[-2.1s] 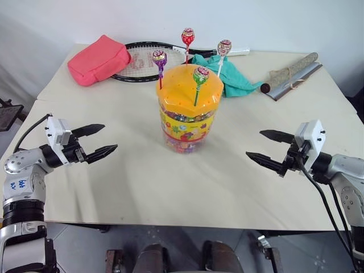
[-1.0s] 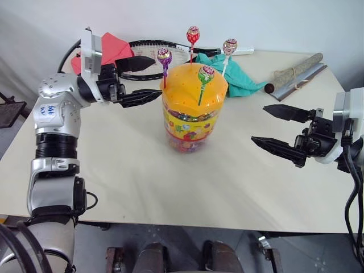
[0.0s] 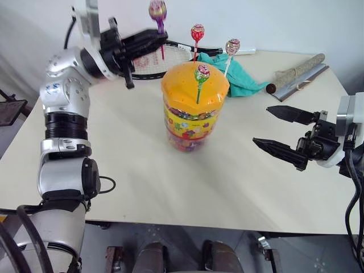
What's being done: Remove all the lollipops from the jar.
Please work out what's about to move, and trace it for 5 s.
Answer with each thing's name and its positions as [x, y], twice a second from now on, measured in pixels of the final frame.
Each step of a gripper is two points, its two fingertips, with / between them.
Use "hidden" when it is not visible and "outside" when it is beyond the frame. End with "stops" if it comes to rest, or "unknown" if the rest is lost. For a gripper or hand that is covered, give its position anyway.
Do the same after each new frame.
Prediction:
purple lollipop: [160, 26] [125, 50] [93, 99] [61, 148] [58, 149] [56, 150] [53, 152] [53, 153] [53, 153] [52, 154] [56, 152]
green lollipop: [201, 81] [201, 82] [201, 81] [201, 81] [199, 81] [197, 81] [194, 81] [221, 91] [255, 104] [288, 117] [294, 150]
brown lollipop with white stick: [231, 55] [230, 55] [229, 54] [229, 54] [226, 54] [224, 54] [221, 53] [220, 53] [219, 53] [218, 52] [222, 53]
red lollipop: [197, 41] [195, 41] [195, 41] [194, 40] [192, 40] [189, 40] [186, 40] [185, 39] [183, 39] [182, 39] [187, 39]
left gripper: [165, 32]/[168, 36] [132, 43]/[135, 46] [104, 84]/[106, 87] [76, 126]/[77, 129] [91, 114]/[92, 125] [105, 103]/[105, 124] [118, 92]/[118, 124] [111, 90]/[114, 122] [108, 87]/[111, 119] [104, 85]/[107, 115] [104, 86]/[108, 115]
right gripper: [266, 109]/[253, 139] [265, 105]/[252, 137] [261, 104]/[251, 136] [258, 102]/[249, 135] [241, 95]/[232, 127] [221, 88]/[211, 120] [200, 81]/[191, 113] [220, 93]/[212, 116] [252, 106]/[246, 119] [284, 120]/[281, 122] [295, 150]/[288, 152]

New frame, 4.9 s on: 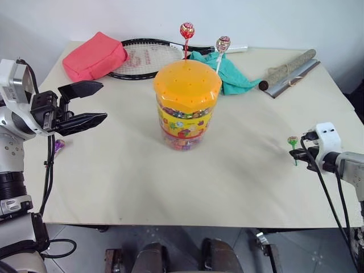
purple lollipop: [55, 152] [57, 151] [53, 153] [52, 154] [50, 155] [50, 155] [52, 154] [49, 157] [54, 154] stops
green lollipop: [294, 149] [293, 152] [290, 151] [289, 150] [287, 150] [287, 150] [289, 150] [286, 148] [290, 150] stops
brown lollipop with white stick: [222, 53] [223, 52] [219, 52] [217, 51] [216, 50] [225, 42] [270, 13] [330, 136] [329, 159] [317, 166] [310, 171]
red lollipop: [187, 39] [187, 39] [184, 39] [182, 38] [179, 38] [179, 37] [181, 38] [175, 39] [181, 39] stops
left gripper: [104, 85]/[107, 115] [106, 86]/[109, 116] [108, 80]/[111, 109] [104, 82]/[109, 112] [101, 84]/[107, 114] [99, 84]/[106, 115] [104, 78]/[109, 109] [101, 81]/[105, 111] [93, 90]/[96, 119] [96, 85]/[100, 113] [98, 78]/[105, 106]
right gripper: [292, 150]/[289, 152] [305, 147]/[283, 153] [300, 88]/[278, 106] [267, 76]/[250, 90] [233, 64]/[222, 74] [221, 52]/[212, 57] [262, 23]/[253, 28] [327, 142]/[324, 144] [328, 162]/[324, 164] [298, 121]/[284, 128] [260, 69]/[242, 82]

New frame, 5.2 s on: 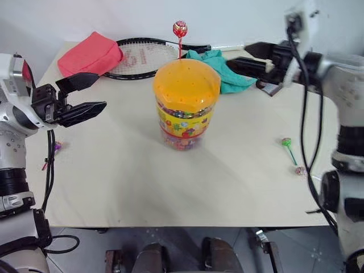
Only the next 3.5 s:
purple lollipop: [53, 154] [43, 159] [41, 161] [41, 161] [43, 160] [46, 158] [46, 158] [49, 157]
red lollipop: [180, 38] [169, 38] [166, 38] [167, 22] [230, 48] [289, 87] [275, 117] [274, 111]
left gripper: [100, 76]/[107, 104] [100, 72]/[111, 99] [97, 70]/[110, 98] [98, 65]/[111, 92] [101, 73]/[111, 100] [104, 83]/[111, 110] [107, 91]/[112, 118] [93, 110]/[103, 130]
right gripper: [244, 48]/[226, 63] [192, 40]/[174, 52] [165, 41]/[155, 49] [161, 17]/[155, 22] [225, 43]/[220, 47] [285, 85]/[281, 87] [274, 116]/[268, 119] [279, 114]/[258, 120]

